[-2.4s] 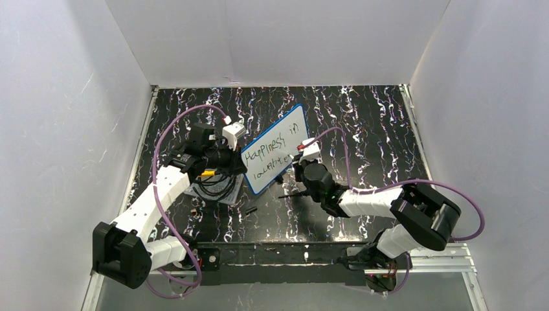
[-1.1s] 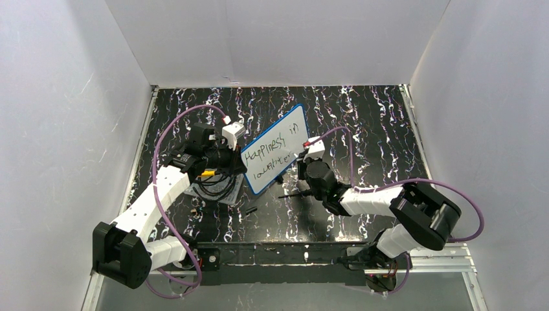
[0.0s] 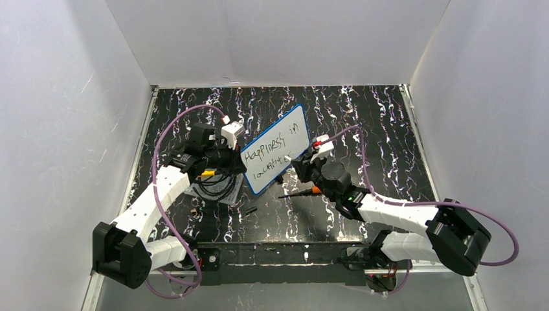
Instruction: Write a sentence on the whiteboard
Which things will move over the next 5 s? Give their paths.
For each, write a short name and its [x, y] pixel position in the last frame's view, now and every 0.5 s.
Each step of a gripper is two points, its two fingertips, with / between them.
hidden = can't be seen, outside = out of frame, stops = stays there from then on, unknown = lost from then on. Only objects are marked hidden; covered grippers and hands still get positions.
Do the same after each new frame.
blue-framed whiteboard: [275, 149] [275, 149] [275, 149] [275, 149] [275, 149] [276, 149] [278, 147] [282, 144] [285, 139] [289, 135] [291, 132]
white marker pen: [296, 163] [290, 171] [288, 174] [286, 178] [285, 177] [291, 169] [303, 161] [310, 163] [317, 167] [320, 170] [322, 170]
robot's left gripper: [247, 169]/[247, 170] [247, 169]/[247, 170] [247, 169]/[247, 170] [246, 169]/[247, 169] [246, 169]/[247, 169] [247, 169]/[247, 169] [250, 169]/[250, 170] [255, 166]/[255, 166] [262, 161]/[262, 161] [266, 156]/[267, 156] [270, 151]/[271, 151]
robot's right gripper: [293, 160]/[295, 159] [283, 172]/[285, 171] [282, 172]/[284, 171] [282, 174]/[284, 173] [281, 174]/[283, 173] [286, 165]/[288, 164] [304, 158]/[306, 158] [310, 163]/[312, 162] [315, 165]/[318, 164] stops

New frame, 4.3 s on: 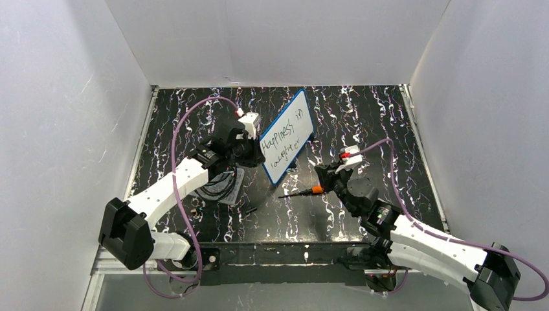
white marker pen: [320, 170] [321, 169] [323, 171] hidden hidden hidden hidden hidden hidden hidden [296, 194]
black marker cap: [250, 210] [250, 210] [250, 210] hidden hidden hidden hidden hidden hidden hidden [264, 206]
robot's left gripper: [264, 158]/[265, 158] [269, 152]/[269, 152] [267, 153]/[272, 153] [247, 160]/[267, 164] [237, 197]/[255, 200] [241, 209]/[258, 212] [249, 209]/[266, 214] [255, 219]/[268, 224] [254, 217]/[263, 219] [257, 216]/[258, 217] [260, 213]/[261, 213]
robot's right gripper: [316, 166]/[319, 165] [318, 166]/[320, 166] [320, 168]/[322, 168] [324, 169]/[326, 169] [326, 177]/[329, 177] [327, 181]/[329, 180] [326, 181]/[329, 181] [325, 182]/[328, 182] [325, 182]/[328, 182] [326, 181]/[328, 181] [311, 192]/[313, 191]

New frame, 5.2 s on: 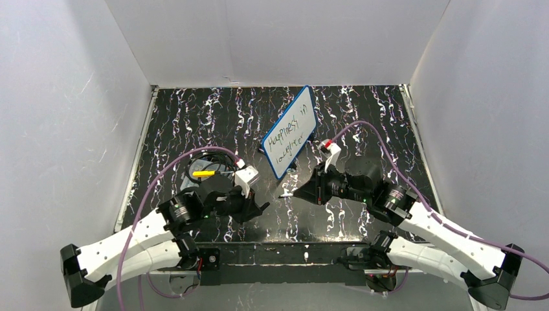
white marker pen: [296, 194] [290, 199] [288, 202] [287, 205] [287, 205] [286, 205] [285, 205] [282, 207] [276, 206] [276, 203] [278, 202]
robot's left gripper: [262, 211]/[262, 211] [258, 215]/[258, 216] [258, 216]/[259, 217] [262, 219]/[262, 219] [262, 219]/[263, 219] [263, 218]/[264, 219] [267, 215]/[267, 216] [264, 216]/[265, 217] [256, 204]/[262, 217] [253, 201]/[262, 215] [259, 206]/[263, 213]
robot's right gripper: [295, 193]/[296, 192] [288, 199]/[290, 197] [288, 202]/[289, 200] [287, 203]/[288, 202] [286, 204]/[287, 202] [285, 204]/[286, 203] [284, 203]/[285, 202] [279, 207]/[280, 206] [274, 208]/[274, 207] [274, 201]/[274, 200] [277, 200]/[277, 199]

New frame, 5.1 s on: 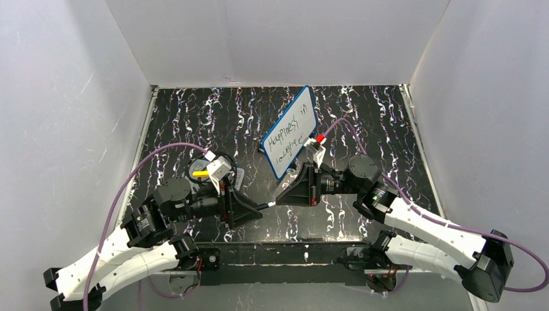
white marker pen: [279, 202] [279, 203] [280, 206] [278, 210] [275, 214] [273, 218] [277, 212] [283, 204] [278, 206] [273, 208] [268, 209]
black marker cap: [262, 206] [262, 208] [264, 211] [263, 216] [261, 221] [259, 226] [264, 218] [272, 208] [266, 207] [260, 204] [253, 201]
robot's left gripper: [259, 207]/[262, 213] [262, 212]/[262, 213] [264, 216]/[265, 217] [263, 221]/[264, 222] [261, 226]/[262, 227] [259, 229]/[260, 230] [258, 217]/[263, 224] [216, 166]/[240, 178] [199, 162]/[224, 164] [190, 160]/[215, 157] [183, 160]/[208, 154]
robot's right gripper: [277, 200]/[277, 199] [277, 202]/[277, 201] [278, 205]/[278, 204] [275, 210]/[275, 209] [272, 215]/[272, 214] [269, 219]/[269, 218] [271, 214]/[272, 213] [280, 204]/[282, 202] [263, 201]/[265, 199] [265, 196]/[285, 185] [324, 159]/[349, 159]

